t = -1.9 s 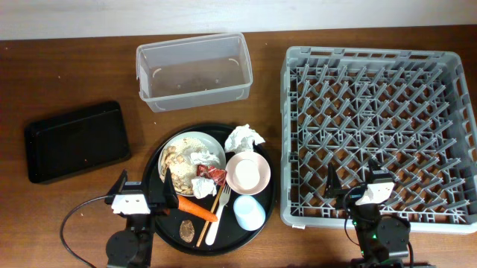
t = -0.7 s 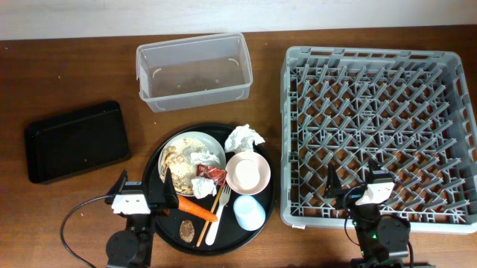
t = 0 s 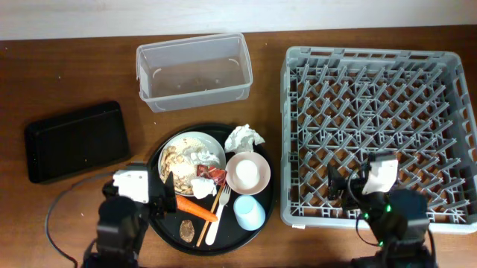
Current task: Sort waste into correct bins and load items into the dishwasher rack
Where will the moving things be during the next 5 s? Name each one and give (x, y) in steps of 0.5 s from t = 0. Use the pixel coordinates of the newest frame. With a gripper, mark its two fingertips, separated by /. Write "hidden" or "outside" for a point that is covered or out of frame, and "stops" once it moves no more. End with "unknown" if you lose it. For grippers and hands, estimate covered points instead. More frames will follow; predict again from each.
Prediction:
white cup: (247, 173) (247, 173) hidden hidden hidden (440, 150) (460, 159) (449, 165) stops
light blue cup: (249, 212) (249, 212) (249, 212) (249, 212) (249, 212) (249, 212) (249, 212) (249, 212) (249, 212) (250, 212) (278, 202)
robot's left gripper: (129, 173)/(171, 174) (139, 183)/(178, 185) (116, 200)/(153, 186) stops
robot's right gripper: (329, 165)/(368, 160) (302, 155)/(336, 147) (239, 174)/(271, 160) (237, 175)/(264, 164) (241, 168)/(259, 162) (392, 116)/(414, 125) (472, 141)/outside (423, 109)/(452, 131) (231, 207)/(258, 183) (234, 218)/(256, 197) (241, 178)/(261, 167)

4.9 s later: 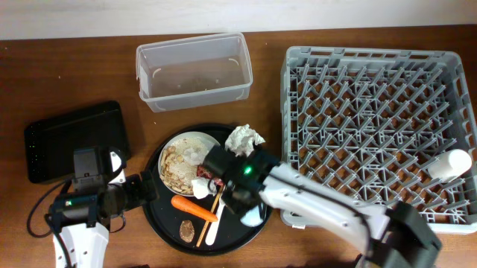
light blue cup: (250, 211) (386, 166) (420, 156) (407, 164) (407, 164) hidden (407, 164) stops
pink bowl: hidden (250, 172) (250, 172) (250, 172) (257, 164) (291, 122) (369, 68) (416, 76) (451, 82) (436, 84) (419, 91)
robot's right gripper: (237, 207)/(254, 193) (411, 123)/(435, 134) (421, 142)/(442, 154) (402, 131)/(432, 148) (249, 165)/(270, 149) (265, 153)/(265, 153) (439, 62)/(439, 62) (462, 93)/(462, 94) (452, 83)/(452, 83) (444, 87)/(444, 87) (392, 96)/(411, 96)

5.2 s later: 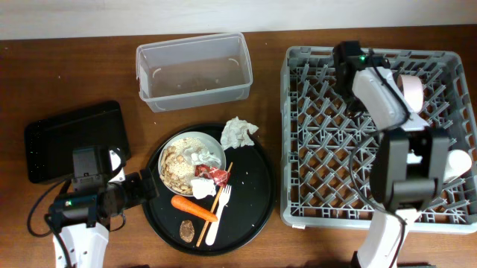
large crumpled napkin: (238, 133) (238, 133) (238, 133) hidden hidden (172, 84) stops
crumpled white tissue: (203, 156) (203, 156) (203, 156) (203, 156) (203, 156) (203, 156) hidden hidden hidden hidden (162, 89)
robot's left gripper: (116, 197)/(153, 183) (141, 171)/(177, 165) (222, 128)/(248, 134) (235, 130)/(235, 130) (163, 69)/(189, 68) (191, 138)/(220, 145) (189, 159)/(219, 162) (204, 154)/(204, 154) (187, 86)/(187, 86) (166, 71)/(195, 67) (175, 116)/(211, 121)
robot's right gripper: (373, 105)/(395, 105) (336, 131)/(372, 135) (357, 131)/(394, 141) stops

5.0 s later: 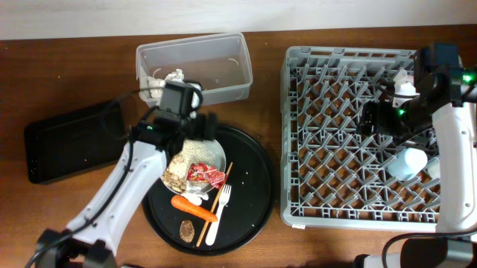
red wrapper: (206, 175) hidden (212, 171) (218, 168) hidden hidden (201, 60) (206, 81) stops
robot's left gripper: (175, 116)/(211, 121) (200, 176)/(232, 183) (204, 179)/(224, 185) (193, 153)/(219, 161) (213, 165)/(213, 165) (185, 76)/(185, 76) (173, 58)/(206, 58) (182, 141)/(217, 150) (185, 195)/(215, 198) (199, 195)/(199, 195) (188, 55)/(188, 55)

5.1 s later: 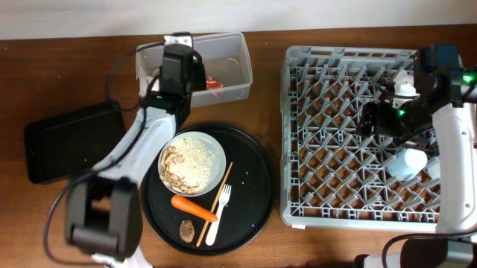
grey plate: (192, 164) (192, 164) (192, 164) (192, 164) (192, 164) (192, 164) (192, 164) (192, 164) (186, 169) (181, 170) (164, 161)
rice and food scraps: (186, 165) (186, 165) (186, 165) (186, 165) (186, 165) (186, 165) (186, 165) (186, 165) (181, 170) (176, 171) (159, 162)
white plastic fork: (218, 215) (218, 215) (218, 215) (218, 215) (218, 215) (218, 215) (218, 215) (220, 216) (232, 210) stops
brown nut-like lump: (187, 231) (187, 231) (187, 231) (187, 231) (187, 231) (187, 231) (187, 231) (185, 230) (201, 234) stops
robot's left gripper: (186, 62)/(193, 62) (175, 70)/(208, 72) (183, 67)/(214, 75) (173, 93)/(207, 92) (199, 147)/(235, 151) (219, 157)/(239, 155) (222, 162)/(235, 160) (224, 163)/(227, 163) (217, 163)/(217, 163) (214, 165)/(214, 165) (196, 169)/(196, 169)

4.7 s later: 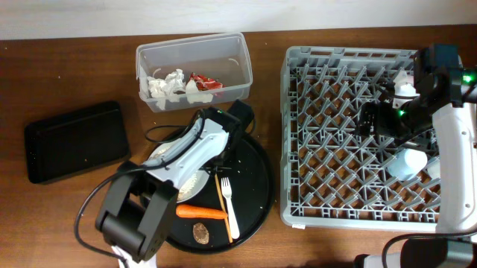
grey plate: (179, 170) (154, 155) (136, 142) (118, 129) (101, 116) (87, 107) (81, 102) (106, 114) (178, 150) (206, 167) (208, 168)
rice and food scraps: (174, 171) (149, 156) (131, 150) (112, 144) (94, 138) stops
robot's left gripper: (210, 167)/(210, 167) (193, 157)/(193, 157) (150, 126)/(150, 126) (130, 106)/(130, 106) (115, 98)/(115, 98) (78, 94)/(78, 94) (73, 90)/(73, 90) (86, 98)/(86, 98) (218, 149)/(218, 149) (219, 173)/(245, 185) (114, 154)/(157, 148)
robot's right gripper: (356, 132)/(396, 143) (356, 132)/(396, 143) (356, 133)/(396, 143) (356, 133)/(396, 144) (356, 134)/(396, 144) (356, 134)/(396, 145) (356, 134)/(396, 145) (356, 135)/(396, 146) (356, 135)/(396, 146) (356, 135)/(396, 146) (304, 142)/(341, 137)

